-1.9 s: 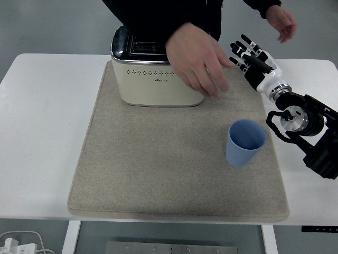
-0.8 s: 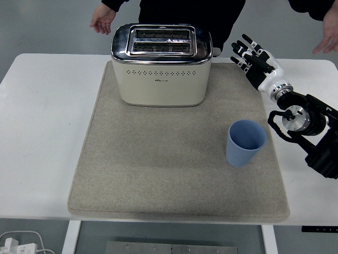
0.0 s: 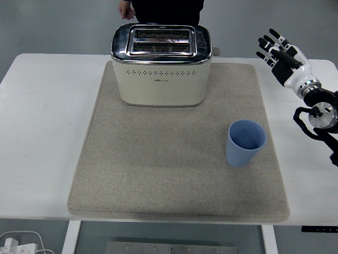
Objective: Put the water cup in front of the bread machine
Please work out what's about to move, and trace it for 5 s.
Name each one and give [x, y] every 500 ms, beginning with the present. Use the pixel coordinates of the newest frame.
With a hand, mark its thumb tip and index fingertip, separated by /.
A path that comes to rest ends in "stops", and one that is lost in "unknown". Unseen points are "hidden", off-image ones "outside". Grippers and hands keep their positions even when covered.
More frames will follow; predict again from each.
black and white robot hand: [272, 51]/[270, 30] [286, 64]/[280, 41] [306, 88]/[294, 60] [291, 117]/[286, 85] [279, 139]/[279, 104] [271, 152]/[270, 115] [266, 155]/[265, 119] [260, 155]/[260, 118] [254, 160]/[255, 122] [252, 162]/[252, 124] [246, 162]/[248, 124]
human hand on the left: [123, 18]/[127, 19] [105, 21]/[109, 23] [14, 27]/[11, 29] [9, 45]/[6, 49] [6, 56]/[2, 60] outside outside outside outside outside outside

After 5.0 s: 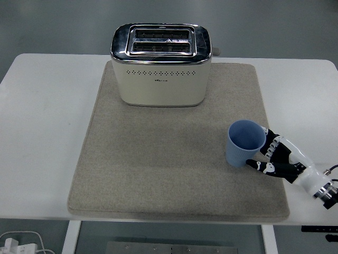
blue plastic cup: [245, 143] [242, 144] [237, 148] [235, 149] [232, 149] [224, 139] [203, 126] [179, 118] [158, 114] [155, 108] [162, 107]
black and white robot hand: [247, 162]/[248, 124] [239, 159]/[242, 122] [230, 162]/[231, 123] [226, 162]/[226, 126] [223, 161]/[222, 126] [214, 151]/[214, 117] [193, 139]/[195, 105] [170, 130]/[172, 98] [149, 126]/[152, 94] [147, 119]/[149, 88] [152, 117]/[155, 88]

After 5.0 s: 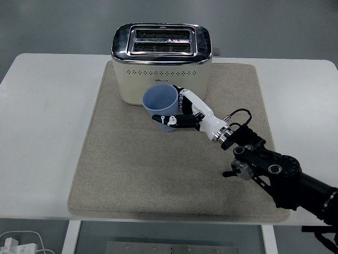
blue plastic cup: [162, 107] [164, 110] [165, 111] [168, 112] [168, 114] [167, 115] [167, 115] [169, 114] stops
black and white robot hand: [152, 117]/[155, 88] [154, 120]/[157, 91] [156, 122]/[159, 92] [156, 123]/[162, 86] [156, 125]/[161, 88] [155, 126]/[160, 90] [155, 126]/[160, 90] [156, 125]/[161, 90] [157, 125]/[162, 90] [157, 125]/[162, 92] [163, 126]/[167, 92]

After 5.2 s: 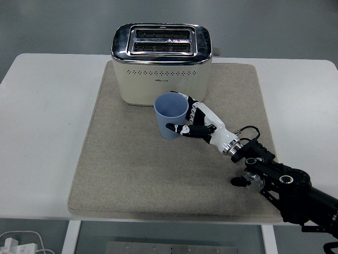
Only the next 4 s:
black and white robot hand: [166, 125]/[171, 92] [175, 126]/[179, 92] [182, 126]/[185, 94] [197, 123]/[201, 92] [229, 107]/[234, 79] [248, 79]/[256, 56] [269, 53]/[265, 24] [279, 38]/[277, 10] [257, 37]/[257, 10]

